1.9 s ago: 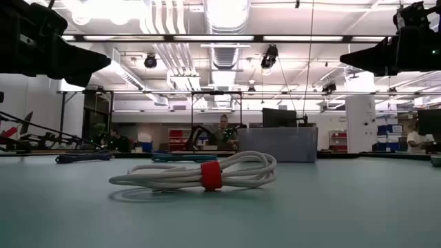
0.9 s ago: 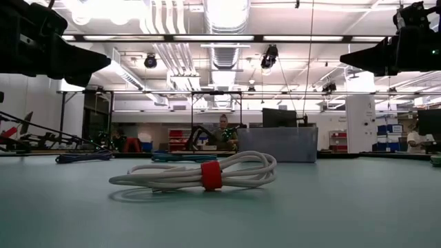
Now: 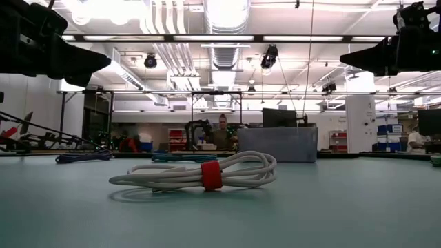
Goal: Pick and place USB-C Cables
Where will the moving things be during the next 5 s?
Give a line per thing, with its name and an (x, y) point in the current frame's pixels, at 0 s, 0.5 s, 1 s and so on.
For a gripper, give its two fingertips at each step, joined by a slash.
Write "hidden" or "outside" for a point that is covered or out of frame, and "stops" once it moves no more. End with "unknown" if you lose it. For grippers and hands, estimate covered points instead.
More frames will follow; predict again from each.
robot's left gripper: (107, 65)/(104, 63) (107, 66)/(104, 63) (107, 66)/(104, 63) (107, 59)/(104, 54) (113, 64)/(112, 59) (110, 64)/(112, 60) (109, 41)/(109, 37) (109, 42)/(110, 38) (110, 43)/(110, 39) stops
robot's right gripper: (338, 69)/(338, 69) (338, 69)/(338, 69) (338, 69)/(338, 69) (339, 61)/(339, 63) (339, 62)/(339, 63) (338, 44)/(338, 46) (327, 34)/(327, 36) (300, 26)/(300, 27) (263, 28)/(263, 29) (221, 35)/(222, 36) (194, 62)/(194, 62)

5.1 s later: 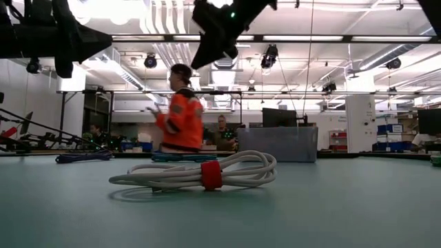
teal coiled cable: (184, 158) (184, 158) (184, 158) (184, 158) (184, 158) (183, 158) (185, 143) (187, 116) (199, 88) (214, 71) (249, 79)
robot's left gripper: (111, 46)/(112, 42) (113, 49)/(114, 46) (115, 53)/(116, 50) stops
robot's right gripper: (193, 70)/(194, 70) (190, 114)/(190, 114) (182, 140)/(183, 139) (184, 146)/(188, 145) (187, 162)/(190, 161) (188, 163)/(188, 162) (187, 145)/(187, 145) (189, 116)/(190, 116) (202, 90)/(202, 90) (217, 72)/(217, 72) (251, 83)/(251, 83)

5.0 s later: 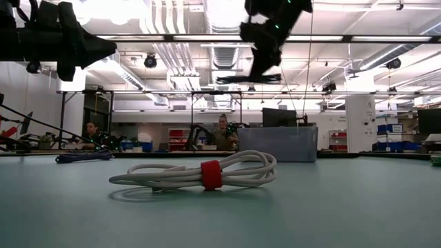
teal coiled cable: (249, 79) (269, 111) (274, 121) (277, 130) (277, 138) (278, 145) (278, 149) (277, 152) stops
robot's left gripper: (115, 53)/(116, 50) (114, 52)/(115, 49) (115, 53)/(116, 50) (115, 53)/(116, 50) (115, 53)/(116, 50) (115, 53)/(116, 50) (115, 53)/(116, 50) (115, 53)/(116, 50) (115, 53)/(116, 50) (113, 64)/(115, 61) (112, 88)/(115, 86)
robot's right gripper: (251, 83)/(251, 83) (269, 114)/(269, 114) (276, 124)/(276, 124) (278, 133)/(278, 132) (277, 136)/(277, 136) (279, 145)/(279, 145) (279, 145)/(279, 145) (280, 145)/(281, 144) (280, 128)/(281, 127) (266, 97)/(267, 99) (258, 88)/(258, 90)

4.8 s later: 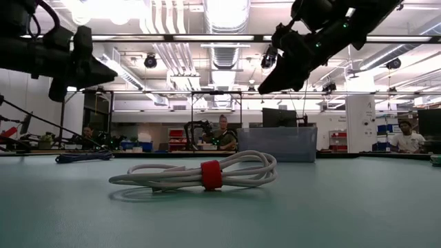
robot's left gripper: (113, 80)/(115, 77) (119, 83)/(122, 80) (96, 113)/(96, 113) (80, 143)/(80, 144) (82, 147)/(92, 150) (80, 155)/(90, 159) (80, 154)/(89, 158) (75, 148)/(84, 152) (104, 122)/(112, 123) (117, 104)/(125, 103) (117, 106)/(124, 106)
robot's right gripper: (259, 90)/(260, 91) (255, 85)/(256, 86) (253, 79)/(252, 80) (253, 77)/(253, 78) (253, 77)/(253, 78) (253, 77)/(253, 79) (251, 75)/(251, 76) (250, 66)/(250, 69) (265, 69)/(265, 73) (348, 93)/(351, 95) outside

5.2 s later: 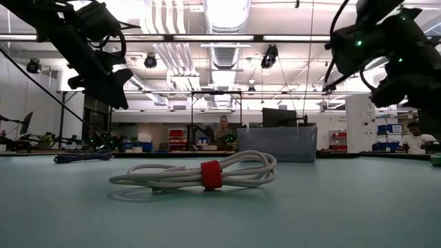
robot's right gripper: outside outside (404, 132)/(415, 130) (431, 140)/(438, 134) (434, 145)/outside (428, 135)/(438, 130) (347, 116)/(356, 119) (409, 123)/(417, 120) (420, 137)/(430, 131) (435, 151)/outside outside

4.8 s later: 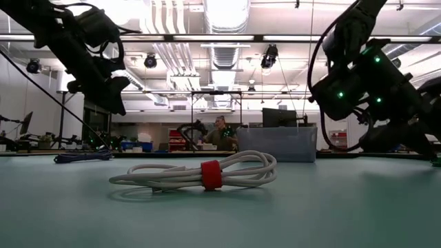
green coiled cable: (438, 161) hidden hidden hidden (351, 100) (312, 49) (293, 14) (281, 10) (270, 12) (273, 35) (279, 62)
robot's left gripper: (115, 111)/(122, 112) (116, 110)/(123, 111) (117, 110)/(123, 111) (121, 107)/(127, 107) (120, 107)/(126, 107) (121, 104)/(128, 104) (126, 102)/(133, 102) (125, 104)/(132, 104) (125, 103)/(132, 102) (128, 99)/(135, 98) (128, 99)/(135, 98)
robot's right gripper: outside outside outside (427, 148)/(428, 147) (347, 88)/(348, 89) (303, 3)/(303, 3) outside outside outside (253, 16)/(254, 16) (259, 53)/(259, 53)

